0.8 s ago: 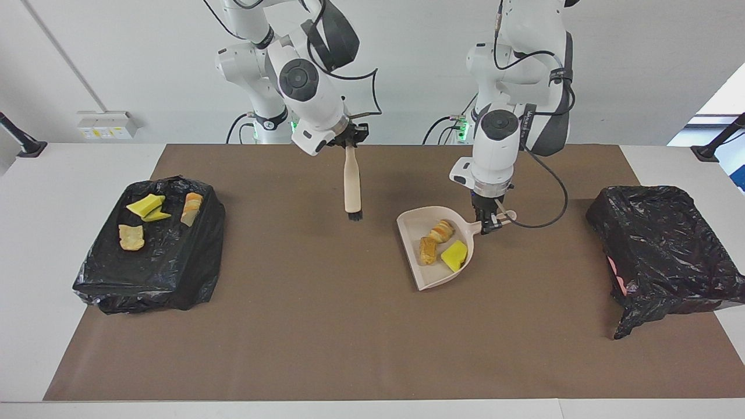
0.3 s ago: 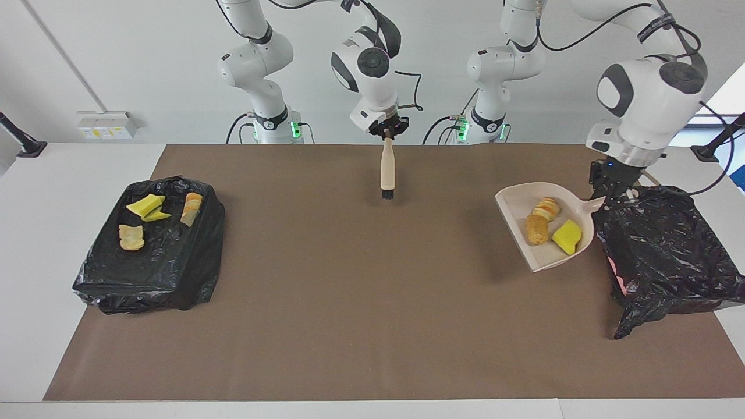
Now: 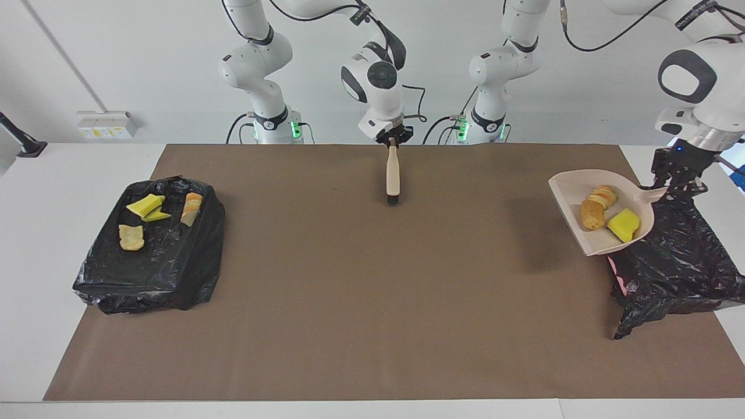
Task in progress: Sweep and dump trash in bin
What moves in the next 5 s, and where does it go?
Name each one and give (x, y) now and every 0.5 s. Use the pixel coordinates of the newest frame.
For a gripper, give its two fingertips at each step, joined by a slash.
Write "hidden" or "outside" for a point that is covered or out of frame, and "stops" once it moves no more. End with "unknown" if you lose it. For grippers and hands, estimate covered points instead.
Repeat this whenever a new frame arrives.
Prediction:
beige dustpan: (602, 210) (668, 211) (707, 215) (722, 213) (703, 223) (657, 237) (581, 261) (515, 273) (460, 274) (415, 272) (401, 275)
yellow sponge piece: (624, 225) (691, 226) (701, 243) (687, 256) hidden (684, 258) stops
brown oval bread roll: (591, 214) (652, 219) (655, 245) (651, 255) (651, 256) hidden (651, 256) stops
striped pastry piece: (602, 197) (666, 199) (669, 214) (639, 222) (633, 223) hidden (633, 223) stops
robot's left gripper: (661, 191)/(669, 201) (742, 186)/outside outside outside outside (707, 198)/(719, 208) (603, 221)/(616, 228) (512, 228)/(525, 232) (438, 225)/(449, 226) (405, 225)/(416, 225) (389, 230)/(400, 230)
robot's right gripper: (391, 146)/(398, 146) (389, 146)/(396, 146) (388, 145)/(395, 145) (382, 147)/(405, 145) (370, 165)/(399, 165) (314, 193)/(346, 196) (253, 191)/(289, 195) (191, 158)/(228, 161) (147, 116)/(188, 118) (154, 116)/(196, 118) (156, 119)/(197, 121)

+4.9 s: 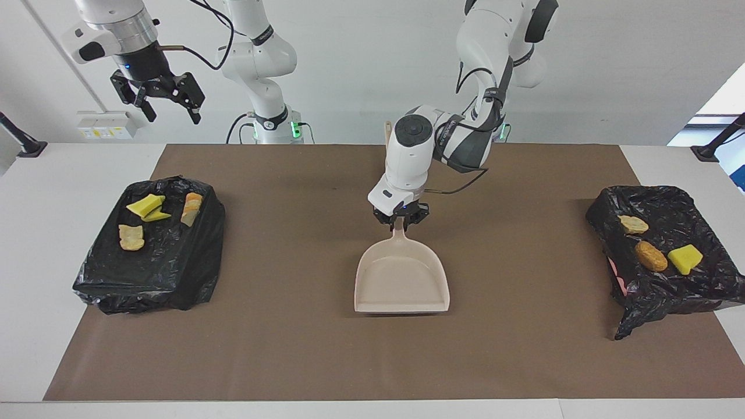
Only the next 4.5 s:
robot's left gripper: (390, 229)/(402, 229) (387, 230)/(399, 230) (380, 228)/(399, 229) (378, 227)/(410, 227) (417, 214)/(451, 213) (489, 179)/(526, 181) (548, 147)/(590, 150) (573, 137)/(618, 141) (578, 135)/(621, 140) (574, 132)/(616, 137)

